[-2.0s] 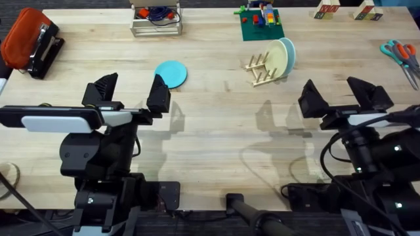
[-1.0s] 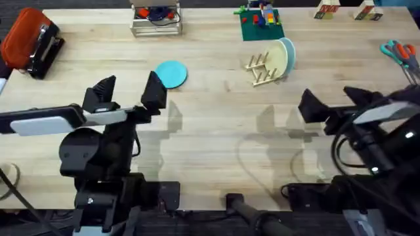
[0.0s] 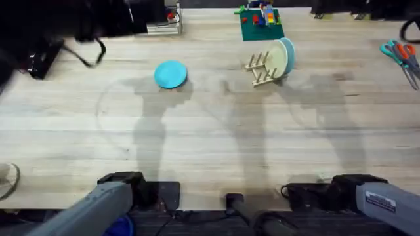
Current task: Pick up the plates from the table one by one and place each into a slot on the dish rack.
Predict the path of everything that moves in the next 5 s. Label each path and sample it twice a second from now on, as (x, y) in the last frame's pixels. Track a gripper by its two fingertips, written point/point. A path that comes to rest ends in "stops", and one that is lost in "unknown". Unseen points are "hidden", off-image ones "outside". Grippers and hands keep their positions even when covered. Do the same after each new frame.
robot's left gripper: (120, 18)/(157, 13) (121, 8)/outside (123, 8)/outside (141, 4)/(141, 4) (144, 3)/(144, 3) (161, 12)/(161, 12) (154, 14)/(154, 14) (162, 25)/(162, 25) (163, 31)/(163, 31) (164, 37)/(164, 37) (166, 45)/(166, 45)
robot's right gripper: (317, 9)/(354, 10) (323, 16)/(362, 18) stops

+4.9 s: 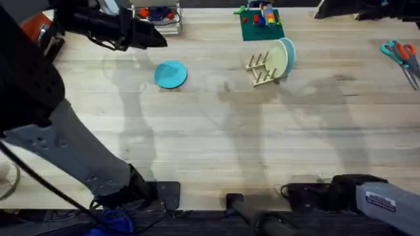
robot's left gripper: (164, 41)/(164, 41) (169, 56)/(169, 56) (174, 69)/(174, 69) (176, 68)/(176, 68) (176, 68)/(176, 68) (176, 68)/(176, 68) (174, 69)/(174, 69) (166, 43)/(166, 43) (155, 33)/(155, 33) (147, 27)/(147, 27) (146, 27)/(146, 27)

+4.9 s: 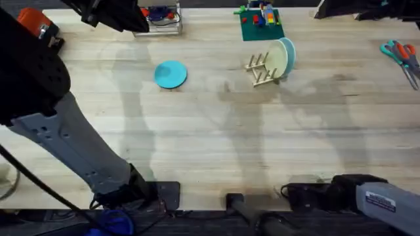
robot's left gripper: (146, 27)/(146, 27) (143, 31)/(143, 31) (140, 32)/(140, 32) (143, 31)/(144, 31) (142, 40)/(142, 40) (142, 38)/(142, 38) (147, 49)/(147, 49) (154, 64)/(154, 64) (162, 78)/(162, 78) stops
robot's right gripper: (324, 13)/(362, 15) (324, 13)/(362, 15) (324, 13)/(362, 15) (324, 13)/(362, 15) (324, 13)/(362, 15) (324, 13)/(362, 15) (324, 13)/(362, 15) (324, 13)/(362, 15) (324, 13)/(362, 15) (324, 13)/(362, 15) (302, 13)/(336, 14)

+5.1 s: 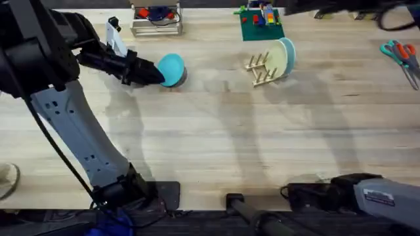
robot's right gripper: (288, 10)/(321, 10) (252, 23)/(282, 21) (247, 23)/(277, 24) (214, 15)/(244, 14) (205, 24)/(230, 23) (206, 18)/(226, 21) (204, 33)/(222, 38) (201, 42)/(218, 47) (195, 50)/(212, 54) (194, 53)/(211, 57) (182, 62)/(200, 64)

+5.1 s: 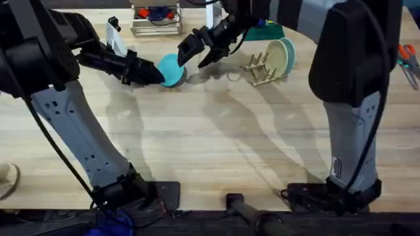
turquoise plate: (170, 70) (170, 70) (170, 70) (170, 70) (170, 70) (169, 69) (170, 66) (180, 46) (199, 26) (245, 6) (292, 0)
robot's left gripper: (163, 78)/(163, 78) (163, 78)/(163, 78) (163, 78)/(163, 78) (163, 78)/(163, 78) (163, 78)/(163, 78) (163, 78)/(163, 78) (158, 78)/(158, 78) (124, 58)/(124, 58) (106, 63)/(134, 51) stops
robot's right gripper: (181, 63)/(199, 65) (168, 64)/(187, 64) (164, 68)/(182, 69) (164, 67)/(179, 69) (171, 69)/(176, 69) (174, 69)/(174, 69) (174, 69)/(174, 69) (184, 47)/(184, 47) (205, 25)/(205, 25) outside outside

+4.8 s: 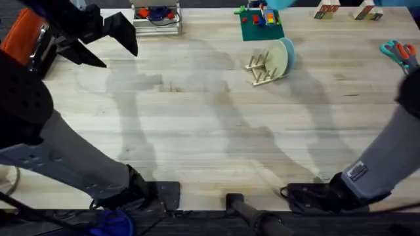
turquoise plate: (280, 0) (310, 0) (309, 2) (309, 4) (302, 12) (289, 27) (282, 39) (278, 44) (275, 47) (272, 53) (271, 55)
robot's right gripper: outside outside outside outside (308, 6)/(308, 6) (296, 24)/(296, 24) (288, 39)/(288, 39) (283, 43)/(283, 43) (279, 45)/(279, 45) (274, 52)/(274, 52) (274, 52)/(274, 52)

